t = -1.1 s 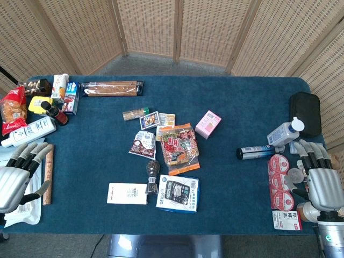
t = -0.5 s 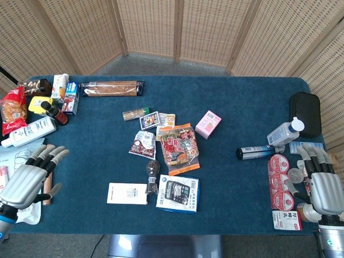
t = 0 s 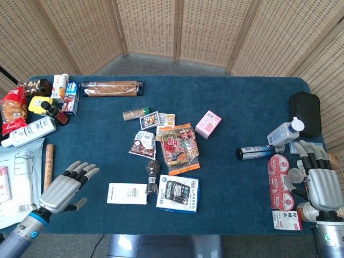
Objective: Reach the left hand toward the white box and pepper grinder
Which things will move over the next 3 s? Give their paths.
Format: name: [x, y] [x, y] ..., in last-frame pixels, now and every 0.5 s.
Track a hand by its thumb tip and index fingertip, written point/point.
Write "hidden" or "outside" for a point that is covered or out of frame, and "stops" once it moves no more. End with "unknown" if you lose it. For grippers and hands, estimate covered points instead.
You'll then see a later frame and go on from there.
white box: [127, 193] [127, 193] [127, 193] [127, 192] [123, 183] [118, 152] [116, 131]
left robot hand: [86, 199]/[99, 169] [103, 207]/[117, 179] [118, 208]/[133, 182] [124, 205]/[138, 179] [121, 194]/[132, 169] [117, 165]/[124, 134] [117, 146]/[121, 111]
right robot hand: [285, 177]/[296, 144] [288, 176]/[301, 145] [293, 176]/[308, 146] [298, 182]/[313, 147] [297, 180]/[312, 148] [294, 176]/[310, 148] [295, 178]/[311, 149]

